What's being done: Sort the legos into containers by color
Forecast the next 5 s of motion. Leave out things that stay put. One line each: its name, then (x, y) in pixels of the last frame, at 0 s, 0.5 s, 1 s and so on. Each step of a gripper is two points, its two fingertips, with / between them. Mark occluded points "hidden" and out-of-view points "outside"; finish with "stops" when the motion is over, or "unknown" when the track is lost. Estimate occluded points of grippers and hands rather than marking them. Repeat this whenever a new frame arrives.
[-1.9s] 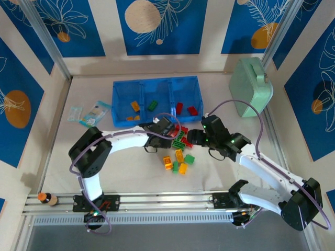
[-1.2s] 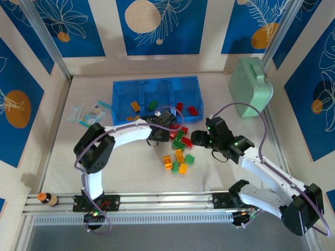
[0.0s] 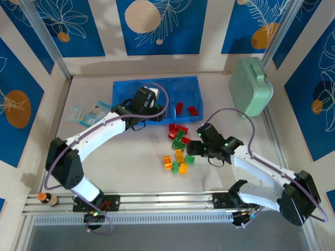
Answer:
small green square brick: (189, 159) (189, 159) (189, 159) (190, 158) hidden hidden hidden hidden hidden (164, 105) (164, 105)
robot's left gripper: (149, 109)/(162, 112) (140, 131)/(153, 134) (137, 136)/(150, 138) (138, 137)/(150, 139) (137, 138)/(150, 140) (137, 139)/(149, 141) (129, 146)/(141, 147) (120, 158)/(132, 157) (122, 160)/(134, 161) (145, 162)/(154, 165) (164, 172)/(172, 176)
robot's right gripper: (191, 149)/(204, 149) (184, 155)/(196, 154) (186, 157)/(197, 157) (186, 154)/(197, 155) (190, 157)/(202, 159) (192, 156)/(200, 157) (175, 127)/(182, 127) (158, 110)/(165, 109) (150, 100)/(163, 98) (169, 102)/(184, 101) (189, 126)/(203, 128)

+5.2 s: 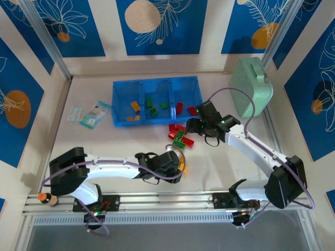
robot's left gripper: (170, 173)/(178, 176) (172, 172)/(179, 175) (171, 166)/(179, 169) (171, 167)/(175, 168) (160, 146)/(164, 147) (137, 115)/(141, 114) (147, 96)/(156, 95) (146, 101)/(158, 101) (135, 125)/(147, 126) (130, 130)/(143, 131) (129, 132)/(142, 132)
robot's right gripper: (191, 127)/(206, 129) (197, 130)/(211, 133) (199, 131)/(213, 134) (199, 132)/(213, 136) (199, 133)/(213, 137) (198, 136)/(212, 139) (194, 140)/(208, 142) (190, 145)/(204, 147) (178, 145)/(191, 145) (170, 144)/(185, 147) (174, 144)/(187, 148)

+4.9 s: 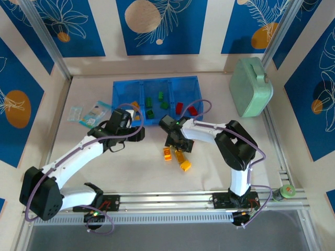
orange rounded brick: (167, 154) (167, 154) (167, 154) (167, 154) (167, 154) (167, 154) (167, 154) hidden hidden (129, 108) (128, 107)
robot's left gripper: (129, 131)/(142, 132) (127, 131)/(139, 132) (122, 144)/(134, 144) (118, 141)/(132, 140) (135, 145)/(148, 147) (155, 152)/(167, 154) (164, 154)/(173, 155) (155, 145)/(161, 145) (131, 119)/(137, 118) (127, 108)/(132, 107) (126, 105)/(131, 104)
robot's right gripper: (173, 145)/(187, 148) (174, 144)/(185, 146) (164, 113)/(175, 114) (151, 98)/(165, 99) (165, 108)/(181, 109) (184, 128)/(199, 130) (191, 128)/(206, 132) (194, 131)/(209, 135) (195, 139)/(210, 143) (194, 142)/(208, 146) (192, 145)/(206, 148)

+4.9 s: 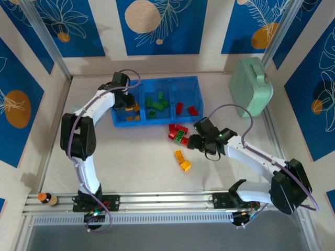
orange square brick: (186, 166) (186, 166) (186, 166) (186, 166) (182, 167) hidden hidden hidden (129, 114) stops
robot's left gripper: (126, 106)/(131, 105) (121, 103)/(130, 101) (115, 102)/(125, 100) (120, 127)/(130, 126) (117, 133)/(127, 132) (113, 135)/(122, 134) (113, 141)/(122, 139) (113, 143)/(122, 141) (119, 146)/(128, 145) (145, 149)/(155, 151) (171, 150)/(182, 153)
robot's right gripper: (192, 144)/(206, 147) (189, 145)/(204, 148) (185, 149)/(200, 150) (181, 164)/(196, 161) (178, 166)/(185, 164) (150, 132)/(159, 131) (128, 104)/(136, 103) (122, 104)/(133, 102) (131, 93)/(147, 91) (178, 123)/(193, 124) (202, 136)/(216, 140)

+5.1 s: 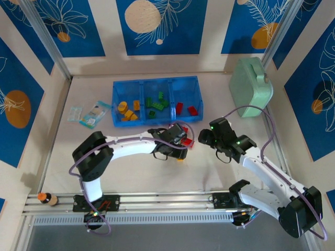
long orange brick: (180, 154) hidden hidden hidden (125, 109) stops
long red brick: (187, 142) (187, 142) (187, 142) (187, 142) (187, 142) (187, 142) (187, 141) (195, 151) (198, 154) stops
robot's left gripper: (172, 151)/(183, 154) (174, 155)/(180, 157) (155, 140)/(160, 141) (125, 119)/(130, 118) (120, 108)/(130, 105) (120, 113)/(131, 111) (118, 132)/(129, 129) (122, 134)/(132, 132) (125, 134)/(135, 132) (124, 136)/(134, 134) (122, 137)/(133, 135)
robot's right gripper: (204, 136)/(219, 141) (206, 138)/(221, 143) (205, 139)/(219, 145) (197, 143)/(212, 147) (195, 145)/(210, 148) (190, 141)/(204, 143) (187, 137)/(200, 139) (198, 147)/(209, 150) (193, 145)/(209, 146) (190, 154)/(208, 159) (191, 150)/(204, 155)

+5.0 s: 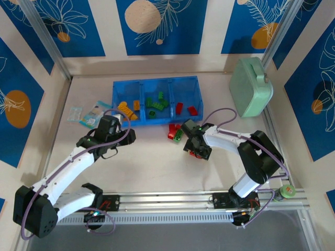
long red brick: (196, 154) (195, 145) (188, 109) stops
red brick: (172, 134) (172, 134) (172, 134) (172, 134) (172, 134) hidden hidden hidden hidden hidden (184, 111)
robot's left gripper: (122, 137)/(133, 135) (122, 137)/(133, 135) (123, 146)/(133, 145) (131, 149)/(142, 150) (152, 141)/(163, 142) (166, 133)/(176, 135) (167, 134)/(176, 136) (169, 134)/(175, 135) (168, 129)/(172, 130) (180, 102)/(184, 103) (174, 94)/(186, 97)
robot's right gripper: (191, 150)/(204, 155) (193, 143)/(202, 146) (186, 106)/(195, 109) (177, 98)/(193, 102) (188, 113)/(206, 118) (200, 134)/(217, 139) (204, 137)/(220, 144) (205, 138)/(221, 144) (205, 141)/(221, 147) (203, 143)/(219, 150) (203, 143)/(219, 150)

